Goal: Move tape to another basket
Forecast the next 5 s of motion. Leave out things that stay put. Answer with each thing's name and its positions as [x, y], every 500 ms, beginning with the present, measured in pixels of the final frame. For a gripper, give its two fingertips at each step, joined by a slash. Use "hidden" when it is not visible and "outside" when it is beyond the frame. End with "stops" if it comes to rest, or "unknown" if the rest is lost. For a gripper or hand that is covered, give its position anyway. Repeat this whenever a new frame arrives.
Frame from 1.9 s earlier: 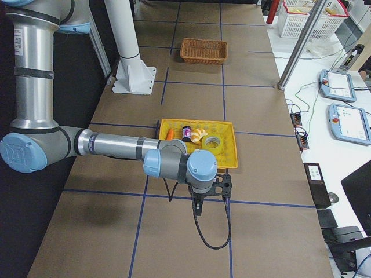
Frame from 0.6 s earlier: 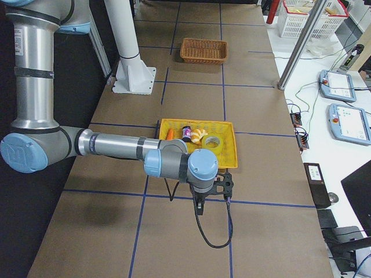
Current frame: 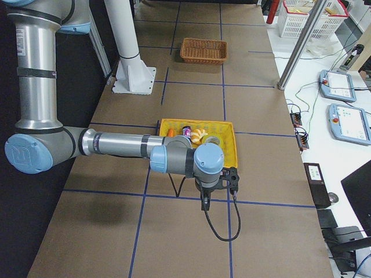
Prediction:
robot's left gripper: outside outside outside outside outside outside outside outside outside outside [224, 1]/[223, 5]
robot's right gripper: [205, 182]/[205, 204] [220, 164]/[221, 184] [224, 138]/[225, 155] [218, 136]/[221, 152] [217, 140]/[220, 155] [215, 142]/[218, 156] [214, 145]/[217, 158] [216, 150]/[217, 154] [223, 145]/[223, 149] [228, 128]/[229, 132] [226, 101]/[226, 105]

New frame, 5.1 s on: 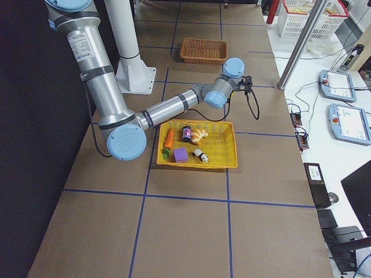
yellow tape roll: hidden hidden [207, 52] [195, 37] [188, 30] [185, 30] stops
robot's left gripper: [225, 6]/[225, 9] [224, 23]/[227, 24] [214, 32]/[218, 29] [203, 32]/[209, 24] [196, 27]/[204, 15] [190, 27]/[199, 14] [187, 28]/[196, 15] [185, 29]/[195, 16] [185, 30]/[194, 17] [187, 28]/[191, 22] [188, 26]/[190, 23]
robot's right gripper: [225, 94]/[224, 98] [216, 77]/[215, 81] [205, 59]/[204, 63] [192, 42]/[191, 45] [186, 36]/[185, 40] [183, 37]/[182, 40] [181, 36]/[180, 40] [179, 36]/[178, 40] [179, 37]/[178, 40] [180, 34]/[178, 43] [181, 31]/[177, 46]

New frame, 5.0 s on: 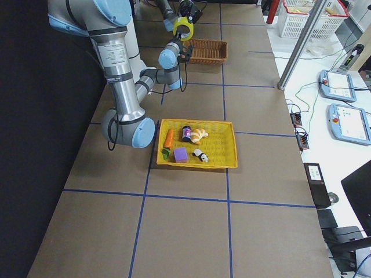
yellow tape roll: [183, 29] [190, 30] [197, 30] [204, 31] [208, 35] [209, 39] [207, 41] [204, 43] [203, 45] [201, 47] [201, 48]
robot's left gripper: [188, 26]/[190, 23] [195, 22]/[197, 19] [204, 25]/[205, 23] [206, 32]/[208, 31] [210, 37]/[210, 37] [210, 42]/[211, 41] [211, 45]/[211, 45] [208, 47]/[207, 48] [200, 48]/[199, 49] [200, 50]/[199, 52] [202, 48]/[200, 52]
robot's right gripper: [181, 31]/[177, 46] [181, 32]/[177, 47] [188, 38]/[186, 53] [200, 52]/[200, 67] [213, 67]/[216, 80] [223, 80]/[227, 91] [232, 90]/[238, 101] [238, 99]/[245, 112] [239, 103]/[245, 117] [239, 105]/[246, 120] [235, 126]/[244, 142]

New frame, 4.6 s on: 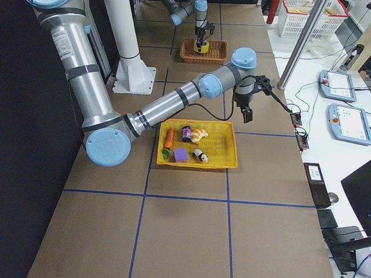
robot's left gripper: [200, 51]/[199, 52] [203, 47]/[200, 51] [209, 35]/[207, 40] [220, 12]/[218, 17] [218, 1]/[216, 5] outside/[213, 1] outside outside stops
robot's right gripper: [239, 107]/[246, 122] [234, 129]/[243, 145] [216, 155]/[225, 174] [202, 175]/[208, 195] [208, 175]/[213, 195] [210, 177]/[211, 198] [209, 178]/[209, 199] stops

